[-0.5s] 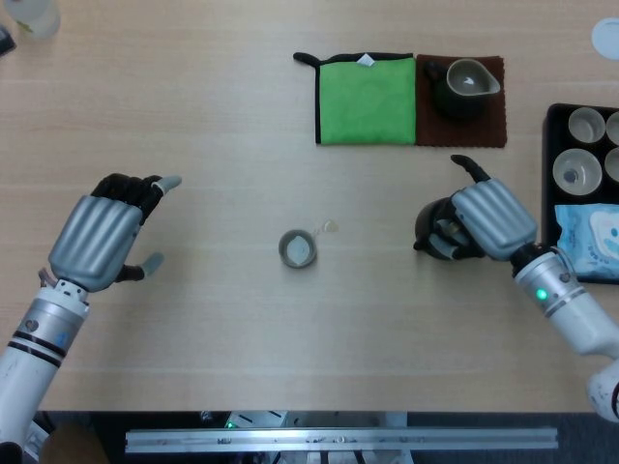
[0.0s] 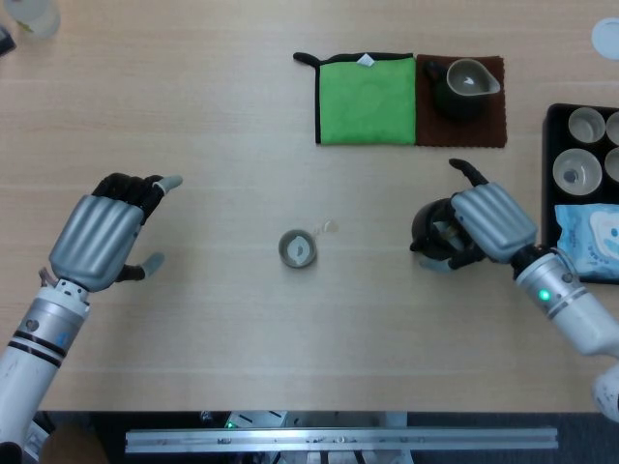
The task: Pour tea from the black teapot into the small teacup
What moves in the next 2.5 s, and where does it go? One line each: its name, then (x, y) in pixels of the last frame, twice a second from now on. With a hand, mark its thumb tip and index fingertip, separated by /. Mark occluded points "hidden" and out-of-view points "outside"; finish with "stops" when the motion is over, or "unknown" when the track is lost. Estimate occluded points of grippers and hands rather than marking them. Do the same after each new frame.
left robot hand: (161, 255)/(180, 179) (161, 255)/(181, 179) (158, 252)/(177, 176) (135, 240)/(149, 161) (73, 238)/(71, 157) (56, 275)/(49, 193)
right robot hand: (423, 262)/(441, 230) (425, 259)/(444, 231) (440, 247)/(454, 221) (516, 204)/(511, 166) outside outside

